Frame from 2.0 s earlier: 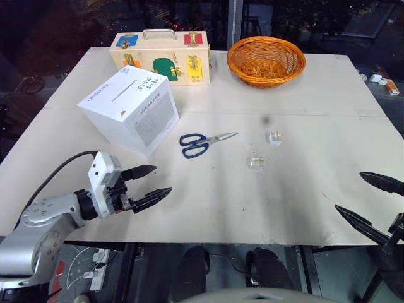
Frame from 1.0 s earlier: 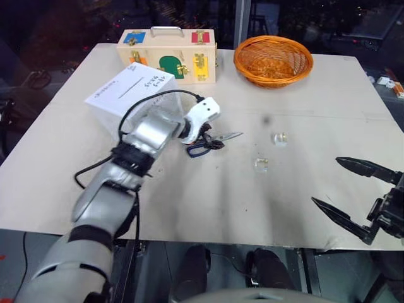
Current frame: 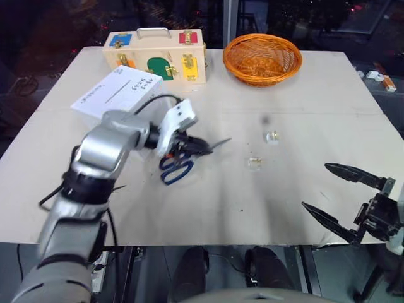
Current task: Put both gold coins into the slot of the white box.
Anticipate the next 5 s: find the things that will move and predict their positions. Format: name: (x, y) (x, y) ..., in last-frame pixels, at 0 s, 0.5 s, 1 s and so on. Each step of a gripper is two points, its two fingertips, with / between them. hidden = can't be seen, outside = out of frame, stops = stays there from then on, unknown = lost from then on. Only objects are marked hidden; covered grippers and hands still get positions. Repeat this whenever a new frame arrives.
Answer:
blue-handled scissors: (187, 160) (97, 204) (60, 178) (73, 177) (75, 177) (72, 177) (72, 177) (72, 177) (72, 177) hidden hidden
gold coin: (258, 160) (258, 160) (258, 160) (258, 160) (258, 160) (258, 160) (258, 160) (258, 160) (258, 160) (253, 147) (247, 130)
left gripper: (209, 146)/(213, 151) (121, 181)/(125, 187) (82, 155)/(86, 158) (98, 157)/(120, 173) (154, 171)/(167, 200) (183, 168)/(195, 200) (180, 172)/(193, 204) (175, 173)/(187, 205) (175, 177)/(187, 209) (195, 156)/(205, 180) (220, 130)/(227, 143)
right gripper: (324, 165)/(301, 202) (302, 162)/(287, 201) (294, 160)/(281, 200) (294, 161)/(280, 193) (285, 154)/(276, 175) (268, 151)/(264, 162) (259, 153)/(257, 160) (258, 157)/(256, 163) (257, 157)/(256, 163) (255, 143)/(252, 148) (251, 125)/(248, 131)

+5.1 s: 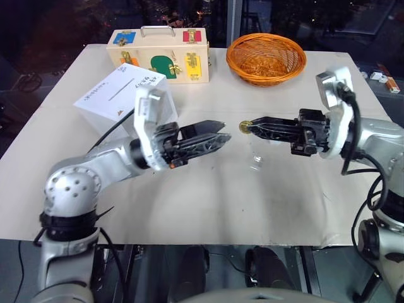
gold coin: (246, 127) (244, 124) (245, 124) (182, 89) (119, 54) (110, 85) hidden hidden hidden hidden hidden
left gripper: (225, 124)/(232, 136) (239, 125)/(242, 130) (244, 126)/(246, 128) (181, 90)/(183, 92) (119, 54)/(120, 56) (110, 85)/(112, 87) (113, 79)/(115, 81) (162, 98)/(166, 106) (211, 134)/(218, 145) stops
right gripper: (250, 122)/(247, 128) (248, 119)/(245, 125) (249, 118)/(246, 124) (256, 100)/(245, 124) (262, 82)/(244, 124) (258, 93)/(240, 134) (258, 97)/(240, 138) (268, 114)/(255, 137) (278, 131)/(270, 136) (278, 129)/(273, 133) (279, 127)/(276, 131)

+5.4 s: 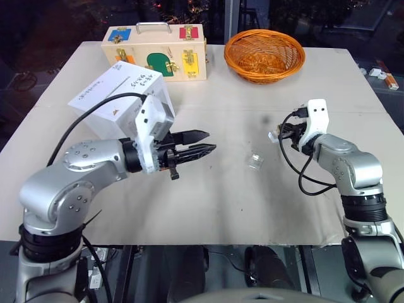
gold coin: (278, 131) (274, 120) (251, 108) (246, 105) (245, 108) (246, 111) (237, 110) (203, 92) (157, 88) (110, 83) (114, 88)
left gripper: (210, 134)/(217, 146) (210, 135)/(217, 145) (225, 120)/(237, 133) (242, 105)/(246, 111) (242, 104)/(246, 111) (244, 103)/(247, 109) (237, 102)/(239, 105) (201, 84)/(202, 86) (155, 80)/(156, 83) (109, 76)/(110, 79) (114, 81)/(116, 83)
right gripper: (280, 126)/(278, 129) (275, 116)/(273, 118) (254, 101)/(252, 104) (249, 98)/(247, 103) (248, 100)/(246, 104) (249, 102)/(246, 105) (251, 102)/(247, 109) (258, 102)/(248, 122) (250, 87)/(235, 118) (242, 71)/(223, 114) (239, 68)/(218, 109)

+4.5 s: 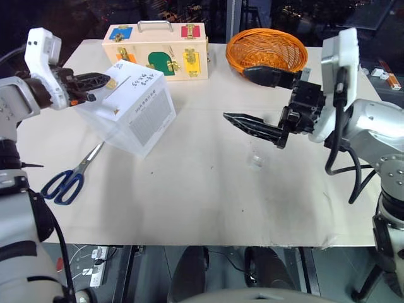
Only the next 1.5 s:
left gripper: (109, 76)/(110, 79) (114, 81)/(116, 83) (121, 62)/(125, 65) (179, 118)/(190, 131)
right gripper: (242, 71)/(223, 114) (239, 68)/(218, 109) (235, 72)/(217, 112) (262, 68)/(240, 101)

